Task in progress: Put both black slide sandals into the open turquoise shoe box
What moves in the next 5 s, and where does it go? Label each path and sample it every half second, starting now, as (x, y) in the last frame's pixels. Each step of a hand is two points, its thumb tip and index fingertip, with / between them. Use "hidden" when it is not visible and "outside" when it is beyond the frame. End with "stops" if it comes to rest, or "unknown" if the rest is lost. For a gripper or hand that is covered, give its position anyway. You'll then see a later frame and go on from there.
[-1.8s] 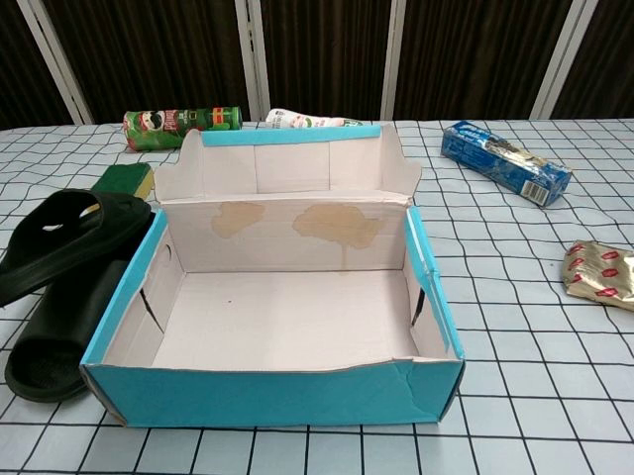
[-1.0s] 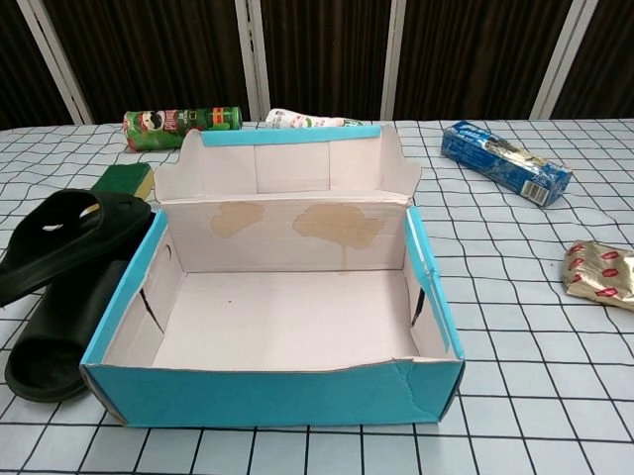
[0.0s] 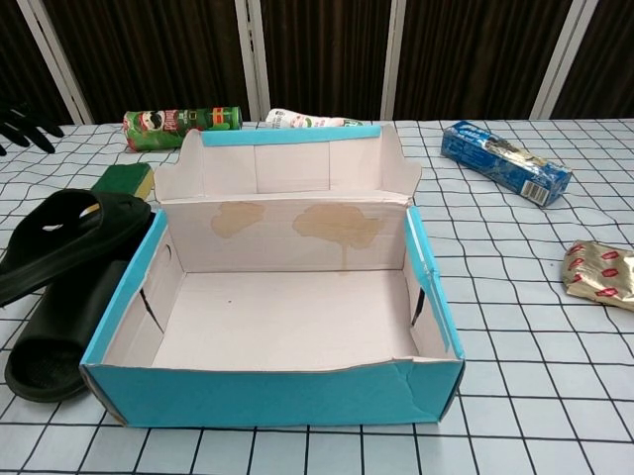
black slide sandal: (63, 247) (63, 247) (63, 247) (63, 247) (62, 249) (61, 252) (41, 234) (54, 161) (114, 89) (230, 141) (305, 196)
five-fingered robot hand: (0, 198)/(54, 152) (32, 208)/(79, 171) (60, 217)/(100, 187) (72, 226)/(105, 195) (77, 236)/(105, 201) (81, 238)/(99, 203) (61, 217)/(74, 187) (75, 132)/(105, 100) (126, 53)/(197, 15) (202, 121)/(332, 88) (277, 182)/(398, 150)

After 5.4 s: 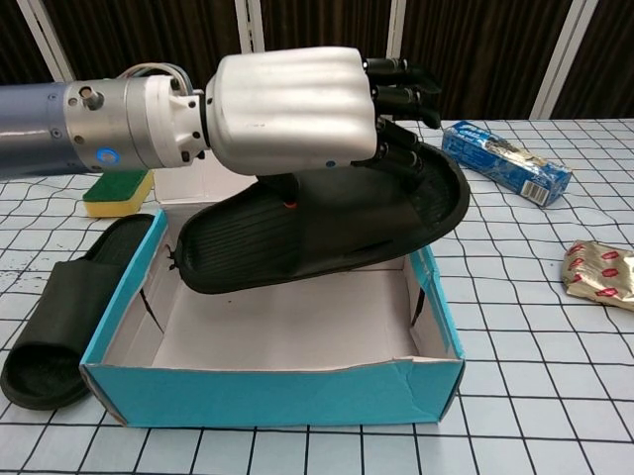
black slide sandal: (323, 218) (304, 231) (300, 242) (295, 264) (287, 276) (284, 274) stops
five-fingered robot hand: (295, 208)/(416, 182) (283, 222)/(397, 207) (282, 234)/(393, 228) (279, 261)/(387, 264) (278, 277)/(382, 279) (276, 272)/(381, 270) (275, 263)/(384, 258) (246, 231)/(363, 214) (122, 165)/(219, 132) (0, 182)/(48, 128) (0, 327)/(28, 225)

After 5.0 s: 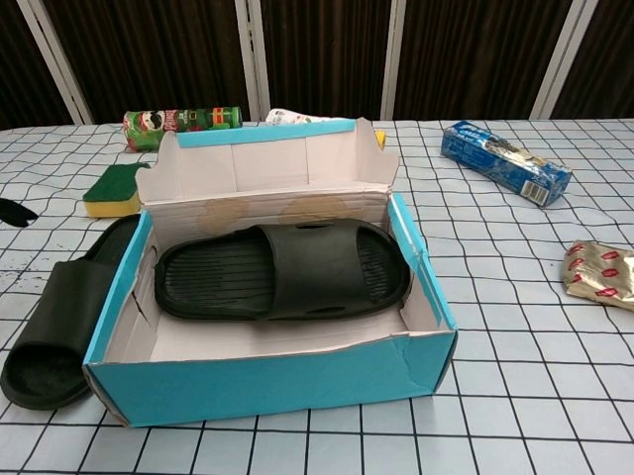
black slide sandal: (77, 311) (77, 311) (77, 311) (76, 307) (48, 257) (100, 209) (216, 180) (278, 267) (284, 303) (271, 326) (264, 325)
five-fingered robot hand: (0, 327)/(28, 225) (10, 350)/(73, 244) (23, 355)/(82, 254) (26, 348)/(78, 257) (10, 295)/(38, 208) (32, 230)/(89, 164) (84, 176)/(215, 145) (158, 275)/(274, 278) (170, 319)/(281, 334) (164, 343)/(280, 367) (163, 342)/(286, 366)

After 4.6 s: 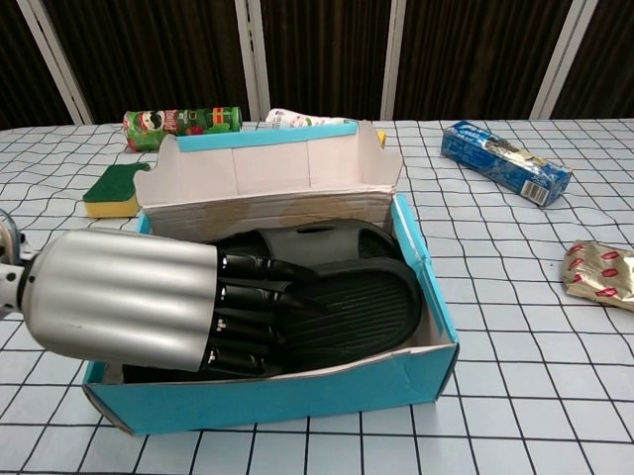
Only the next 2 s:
five-fingered robot hand: (163, 346)/(281, 371) (163, 341)/(287, 365) (144, 322)/(287, 336) (105, 237)/(257, 191) outside

